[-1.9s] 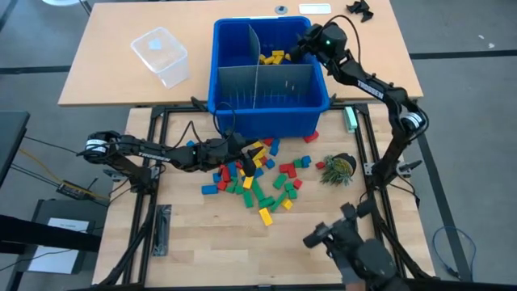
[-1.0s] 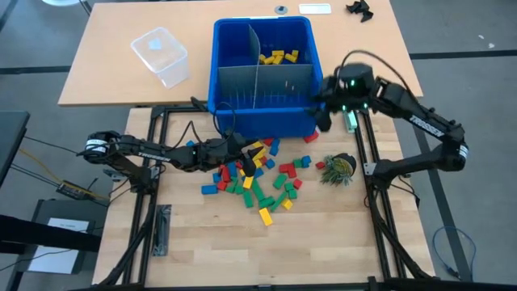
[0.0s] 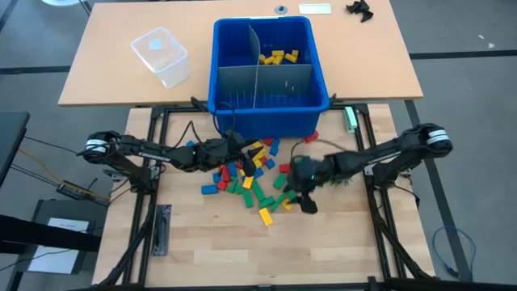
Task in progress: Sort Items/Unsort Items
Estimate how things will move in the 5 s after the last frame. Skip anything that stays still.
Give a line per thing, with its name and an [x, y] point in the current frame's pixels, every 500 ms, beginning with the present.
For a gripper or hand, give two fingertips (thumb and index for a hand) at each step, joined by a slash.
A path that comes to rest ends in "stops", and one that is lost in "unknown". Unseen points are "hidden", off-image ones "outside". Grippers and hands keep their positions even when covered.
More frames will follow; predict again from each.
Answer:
small yellow cube: [287, 204] [287, 204] hidden hidden hidden [285, 199] hidden [288, 193] [287, 193] hidden hidden
robot's right gripper: [286, 204]/[283, 193] [288, 210]/[284, 199] [288, 207]/[287, 195] [289, 202]/[290, 191] [289, 199]/[289, 194] [288, 197]/[288, 197] [290, 189]/[290, 189] [289, 197]/[291, 187] [285, 198]/[292, 184] [285, 198]/[291, 187] [285, 194]/[288, 188]

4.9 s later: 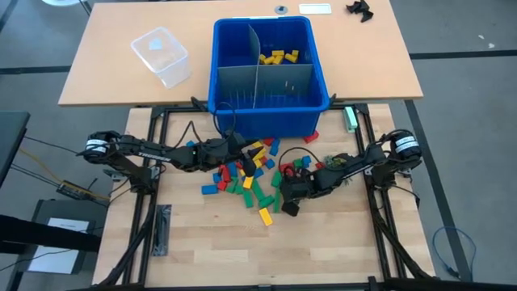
small yellow cube: hidden hidden hidden [302, 62] [295, 63] [289, 63] stops
yellow rectangular block: [266, 217] [266, 217] [266, 217] [266, 217] [266, 217] [266, 217] [266, 217] [266, 217] [266, 217] [262, 219] [255, 222]
robot's right gripper: [285, 195]/[287, 189] [285, 185]/[287, 179] [290, 118]/[293, 113] [298, 58]/[304, 54] [295, 44]/[302, 40] [289, 57]/[299, 49] [280, 136]/[282, 123] [273, 197]/[271, 184] [269, 213]/[262, 205] [269, 212]/[261, 209] [266, 212]/[258, 208]

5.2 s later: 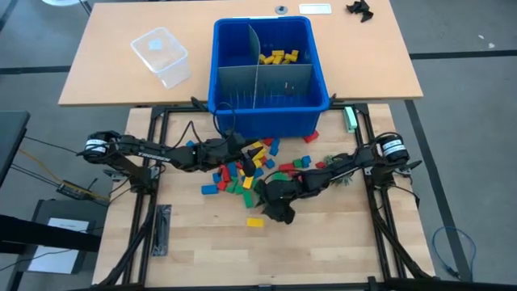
yellow rectangular block: [255, 222] [255, 222] [255, 223] [255, 219] [271, 192] [291, 147] [302, 78] [308, 46] [297, 61] hidden hidden
hand on the right: outside outside outside outside outside outside outside [332, 247]/[347, 228] [327, 230]/[343, 208] outside outside
robot's right gripper: [262, 213]/[256, 207] [257, 228]/[252, 214] [253, 232]/[251, 218] [251, 221]/[251, 214] [261, 214]/[260, 207] [285, 151]/[288, 144] [297, 79]/[302, 75] [303, 48]/[307, 47] [296, 40]/[304, 37] [293, 76]/[299, 66] [286, 146]/[287, 135]

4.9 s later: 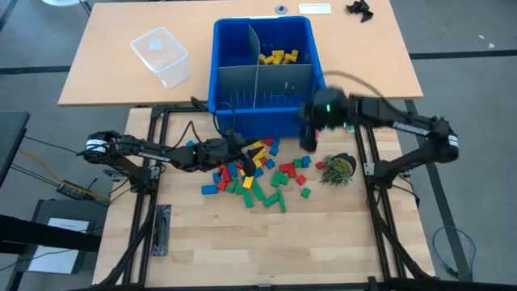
yellow rectangular block: [248, 181] [248, 181] [248, 181] [248, 181] hidden hidden hidden hidden [275, 72] [266, 45] hidden
robot's left gripper: [259, 140]/[263, 147] [260, 138]/[264, 145] [257, 151]/[261, 159] [249, 176]/[253, 183] [243, 177]/[250, 186] [244, 176]/[252, 183] [247, 177]/[251, 182] [261, 162]/[263, 169] [276, 66]/[281, 72] [266, 43]/[271, 46] [267, 33]/[274, 38]
robot's right gripper: [289, 131]/[291, 121] [277, 174]/[278, 164] [273, 178]/[275, 169] [272, 180]/[275, 172] [283, 172]/[288, 166] [284, 172]/[289, 165] [283, 172]/[288, 165] [282, 172]/[287, 166] [282, 172]/[287, 165] [282, 167]/[287, 160] [282, 163]/[287, 157]

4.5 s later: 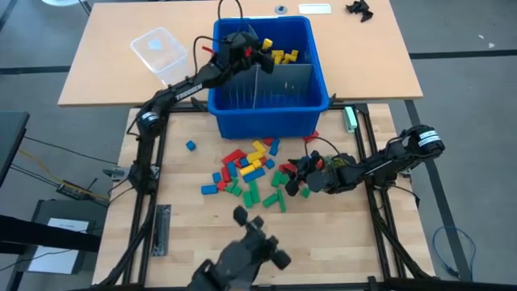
yellow rectangular block: [254, 156] [254, 156] [254, 156] [254, 156] [254, 156] [254, 156] [254, 156] [254, 156] [262, 153] [275, 144] [288, 110]
robot's left gripper: [266, 43]/[271, 46] [267, 33]/[274, 38] [265, 32]/[277, 42] [259, 62]/[265, 75] [250, 120]/[255, 132] [251, 146]/[257, 158] [251, 152]/[256, 164] [252, 154]/[255, 161] [257, 154]/[259, 161] [269, 140]/[271, 147] [281, 106]/[284, 114]

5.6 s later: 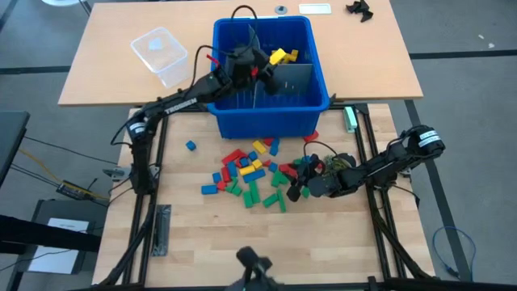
yellow rectangular block: [277, 57] [271, 49] [271, 33] [274, 45] hidden hidden hidden hidden hidden hidden hidden
hand on the left: outside [272, 258]/[254, 238] [271, 238]/[254, 219] [277, 226]/[259, 207] outside outside outside outside outside outside outside
robot's left gripper: [270, 58]/[276, 64] [265, 49]/[271, 54] [266, 35]/[272, 39] [269, 40]/[277, 46] [268, 31]/[278, 40] [263, 57]/[269, 71] [259, 119]/[263, 134] [252, 159]/[253, 171] [252, 164]/[254, 175] [249, 161]/[251, 169] [248, 157]/[251, 164]

